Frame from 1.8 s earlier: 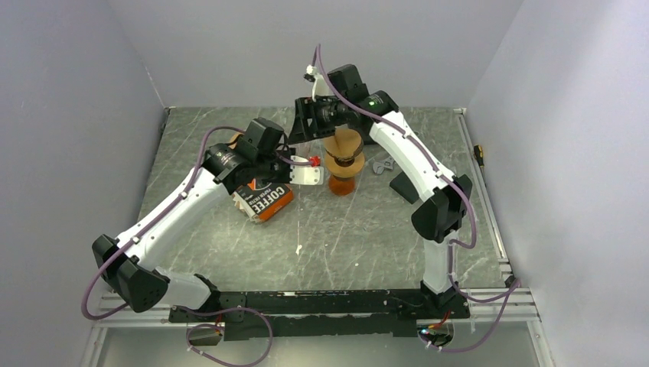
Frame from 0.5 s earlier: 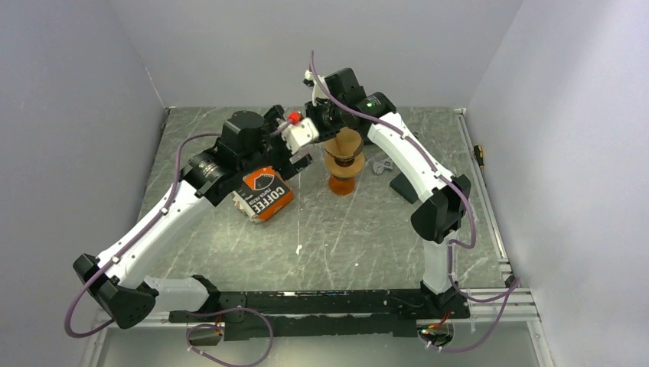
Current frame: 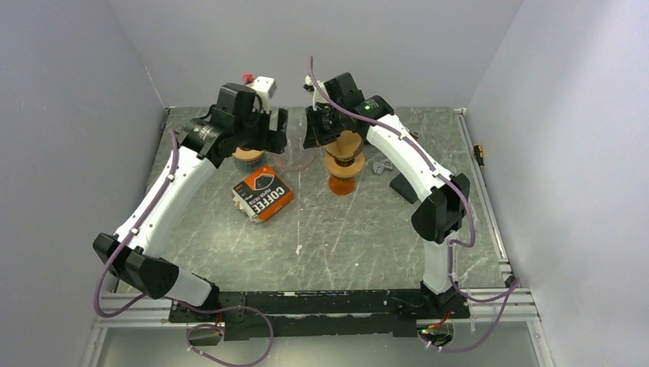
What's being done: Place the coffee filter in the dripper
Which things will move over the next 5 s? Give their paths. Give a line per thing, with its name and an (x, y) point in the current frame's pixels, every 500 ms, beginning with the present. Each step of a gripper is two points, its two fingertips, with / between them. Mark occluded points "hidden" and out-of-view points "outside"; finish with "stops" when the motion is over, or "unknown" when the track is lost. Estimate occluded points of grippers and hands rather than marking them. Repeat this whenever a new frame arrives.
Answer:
clear glass dripper cone: (297, 148) (298, 149) (295, 148) (277, 141) (250, 128) (245, 127) (247, 130) (246, 128) (245, 125) (242, 120) (245, 125)
robot's left gripper: (255, 135)/(286, 141) (269, 155)/(284, 154) (280, 159)/(280, 159) (260, 145)/(260, 145) (239, 137)/(239, 137) (231, 139)/(231, 139) (234, 137)/(234, 137) stops
robot's right gripper: (305, 146)/(306, 146) (307, 145)/(308, 145) (302, 146)/(311, 143) (308, 134)/(331, 129) (328, 128)/(348, 128) stops

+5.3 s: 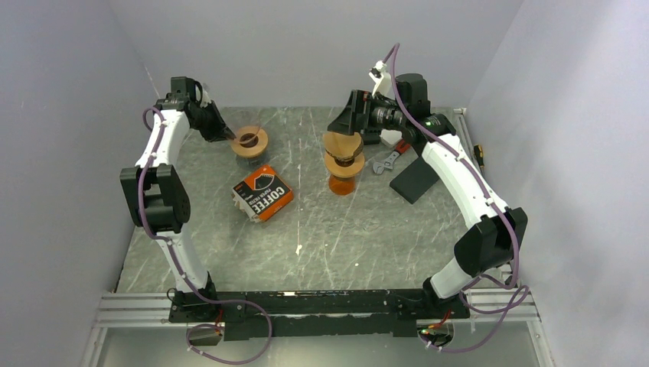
robot's left gripper: (235, 137)/(235, 137) (233, 140)/(234, 139) (229, 140)/(239, 133) (219, 134)/(231, 126) (217, 137)/(227, 128) (220, 136)/(227, 128) (223, 135)/(227, 130) (225, 137)/(227, 134) (223, 139)/(229, 133) (194, 128)/(210, 118) (200, 176)/(220, 160)
robot's right gripper: (329, 127)/(349, 127) (329, 128)/(349, 128) (328, 125)/(348, 125) (298, 120)/(318, 115) (262, 128)/(283, 123) (250, 123)/(273, 121) (252, 127)/(268, 126) (255, 127)/(262, 127) (253, 127)/(269, 127) (254, 101)/(279, 96) (287, 111)/(314, 105)

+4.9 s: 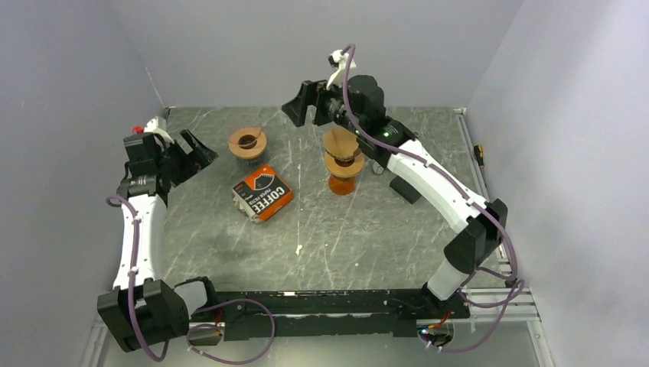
white paper coffee filter: (249, 203) (249, 203) (249, 203) (248, 203) (245, 203) (239, 202) (227, 186) (231, 166) (267, 158) (297, 161) (308, 168)
robot's left gripper: (194, 169)/(216, 154) (232, 219)/(241, 204) (244, 219)/(248, 209) (248, 214)/(250, 210) (245, 215)/(245, 214) (239, 213)/(239, 213) (223, 198)/(223, 198) (217, 175)/(217, 175) (261, 164)/(261, 164) (283, 168)/(283, 168) (290, 173)/(290, 173)
robot's right gripper: (283, 106)/(310, 100) (320, 123)/(347, 119) (325, 124)/(350, 121) (323, 127)/(348, 123) (322, 127)/(347, 124) (322, 127)/(347, 124) (322, 127)/(347, 124) (324, 126)/(349, 123) (335, 119)/(359, 118) (340, 123)/(363, 119) (330, 141)/(345, 128)

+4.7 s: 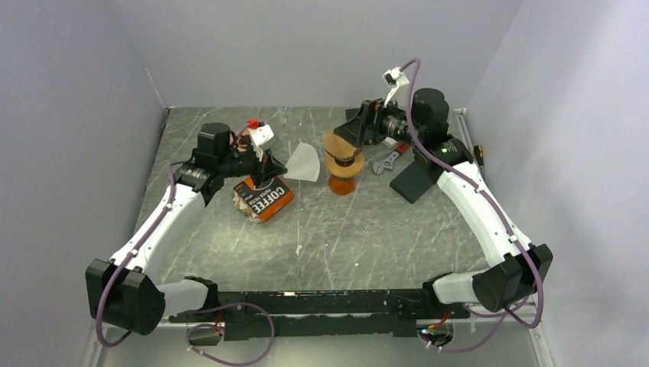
white paper coffee filter: (302, 164) (314, 172) (310, 171) (305, 170) (305, 165) (304, 152) (303, 138) (297, 140) (290, 152) (286, 155) (281, 154)
robot's left gripper: (287, 170)/(287, 170) (294, 175)/(294, 175) (286, 173)/(286, 173) (285, 171)/(285, 171) (285, 170)/(285, 170) (284, 148)/(285, 178) (266, 134)/(282, 152) (262, 154)/(281, 154) (269, 154)/(287, 149) (262, 154)/(277, 147) (268, 158)/(283, 151)
robot's right gripper: (335, 129)/(356, 121) (329, 145)/(340, 130) (328, 153)/(332, 137) (309, 159)/(311, 146) (308, 156)/(311, 146) (310, 154)/(310, 154) (314, 138)/(314, 138) (300, 140)/(300, 140) (294, 153)/(295, 153) (292, 154)/(293, 154) (288, 151)/(288, 151)

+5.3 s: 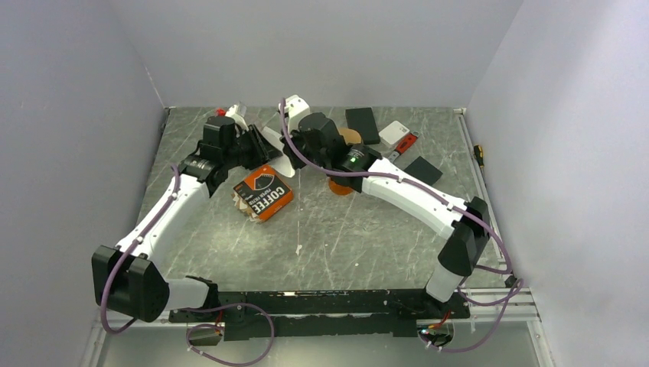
white paper coffee filter: (278, 153) (275, 153) (273, 154) (271, 154) (268, 139) (250, 120) (244, 120) (245, 127) stops
robot's left gripper: (276, 155)/(281, 153) (279, 154)/(279, 154) (278, 156)/(278, 156) (272, 164)/(272, 164) (271, 148)/(271, 148) (252, 133)/(253, 133) (239, 132)/(240, 131) (238, 139)/(246, 135) (226, 135)/(243, 129) (204, 134)/(227, 124) (213, 136)/(233, 126)
robot's right gripper: (285, 150)/(285, 150) (280, 153)/(292, 146) (282, 147)/(297, 138) (283, 144)/(299, 135) (280, 142)/(304, 128) (303, 120)/(328, 111) (305, 120)/(330, 111) (305, 118)/(330, 110) (278, 117)/(301, 109) (247, 127)/(267, 119) (246, 130)/(268, 125)

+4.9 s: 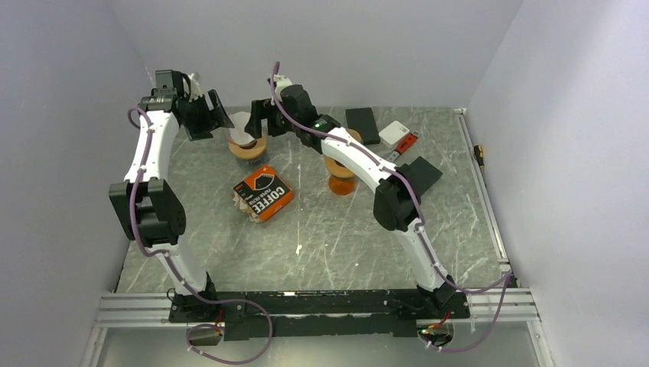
robot's left gripper: (213, 136)/(233, 126) (217, 140)/(233, 132) (215, 140)/(230, 134) (217, 139)/(234, 130) (219, 142)/(234, 134) (217, 143)/(233, 136) (209, 127)/(228, 119) (226, 117)/(237, 113) (245, 123)/(252, 121) (246, 132)/(252, 131) (246, 138)/(251, 138)
robot's right gripper: (247, 129)/(268, 124) (248, 134)/(268, 131) (250, 132)/(265, 130) (245, 129)/(267, 126) (250, 131)/(263, 129) (249, 130)/(258, 129) (245, 127)/(266, 124) (248, 123)/(270, 119) (272, 96)/(295, 93) (282, 99)/(305, 97) (286, 101)/(309, 99)

